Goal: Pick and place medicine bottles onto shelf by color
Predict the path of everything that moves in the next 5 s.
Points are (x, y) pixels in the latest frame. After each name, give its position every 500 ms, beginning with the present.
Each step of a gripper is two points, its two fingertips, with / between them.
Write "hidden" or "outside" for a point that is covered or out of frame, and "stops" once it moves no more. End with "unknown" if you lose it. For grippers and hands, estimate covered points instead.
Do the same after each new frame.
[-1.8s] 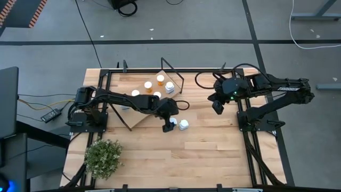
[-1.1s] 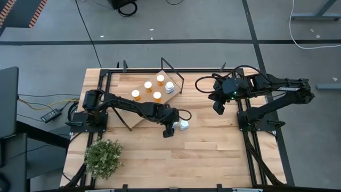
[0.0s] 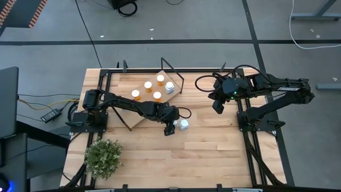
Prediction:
white medicine bottle: (173, 123) (173, 123) (172, 123) (171, 122) (171, 122) (172, 122) (172, 122) (172, 122) hidden hidden (155, 117)
robot's left gripper: (172, 116)/(175, 126) (172, 117)/(175, 125) (172, 118)/(174, 125) (168, 118)/(170, 124) (168, 118)/(170, 125) (170, 118)/(172, 126) (173, 116)/(176, 127) (172, 117)/(175, 127) (172, 119)/(174, 125) (166, 118)/(167, 125) (157, 113)/(157, 121)

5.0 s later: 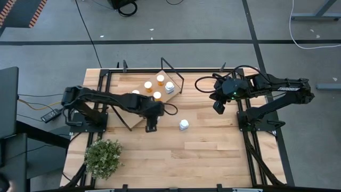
white medicine bottle: (155, 117) (143, 108) (144, 106) stops
robot's left gripper: (157, 113)/(157, 121) (143, 103)/(145, 109) (146, 100)/(148, 106) (145, 99)/(148, 105) (145, 98)/(148, 106) (147, 94)/(151, 102) (167, 97)/(169, 106) (184, 111)/(186, 121) (186, 116)/(188, 129) stops
robot's right gripper: (210, 97)/(210, 96) (210, 96)/(210, 95) (210, 96)/(210, 94) (210, 96)/(210, 94) (210, 96)/(210, 94) (210, 96)/(210, 94) (210, 95)/(211, 94) (218, 95)/(219, 94) (222, 100)/(223, 99) stops

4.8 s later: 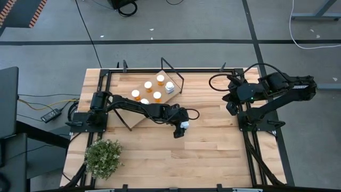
white medicine bottle: (184, 125) (184, 124) (184, 124) (184, 125) (185, 124) (184, 124) (177, 123) (165, 123) (150, 121) (142, 118) (138, 116)
robot's left gripper: (184, 117)/(186, 129) (184, 116)/(187, 128) (185, 115)/(187, 127) (184, 117)/(186, 128) (186, 118)/(187, 128) (186, 119)/(187, 126) (178, 119)/(179, 126) (167, 119)/(168, 126) (151, 116)/(152, 123) (144, 110)/(144, 118) (141, 110)/(141, 117)

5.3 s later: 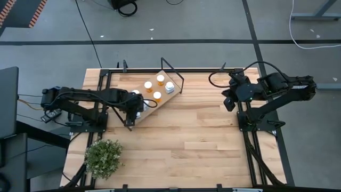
robot's left gripper: (137, 110)/(136, 117) (133, 110)/(133, 117) (132, 110)/(133, 116) (130, 109)/(132, 116) (129, 109)/(132, 116) (129, 109)/(132, 116) (132, 106)/(135, 115) (132, 107)/(135, 115) (137, 106)/(139, 114) (149, 95)/(150, 97) (124, 91)/(124, 91)

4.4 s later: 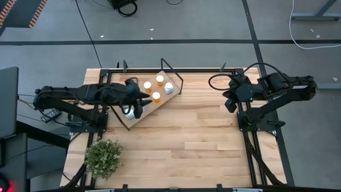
robot's left gripper: (150, 97)/(152, 102) (131, 93)/(131, 93) (110, 90)/(110, 90) (111, 95)/(111, 95) (125, 104)/(124, 105) (129, 107)/(129, 108) stops
robot's right gripper: (223, 94)/(223, 93) (223, 95)/(224, 94) (223, 96)/(224, 95) (223, 98)/(224, 97) (223, 100)/(223, 99) (216, 97)/(217, 96) (202, 101)/(202, 100) (227, 89)/(227, 88) (221, 96)/(221, 96) (217, 100)/(217, 100) (213, 108)/(213, 108)

